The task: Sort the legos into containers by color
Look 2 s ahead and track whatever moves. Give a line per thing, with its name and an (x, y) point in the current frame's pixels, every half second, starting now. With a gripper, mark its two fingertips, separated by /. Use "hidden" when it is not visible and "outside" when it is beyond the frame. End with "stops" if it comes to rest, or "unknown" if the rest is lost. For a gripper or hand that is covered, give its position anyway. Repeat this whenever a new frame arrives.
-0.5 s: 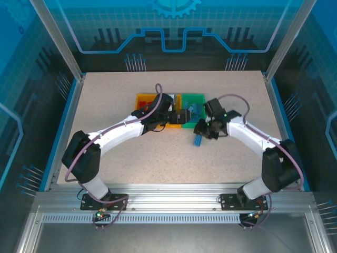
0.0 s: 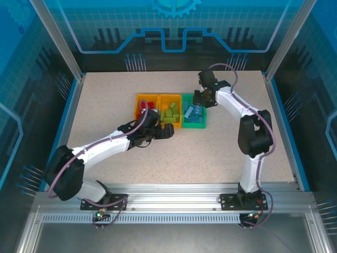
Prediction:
robot's left gripper: (153, 131)/(170, 129) (138, 134)/(156, 130) (110, 133)/(129, 128) (97, 128)/(116, 124) (105, 121)/(123, 118)
robot's right gripper: (196, 102)/(201, 103) (192, 100)/(209, 100) (223, 115)/(242, 115) (220, 118)/(238, 117) (218, 118)/(236, 116)

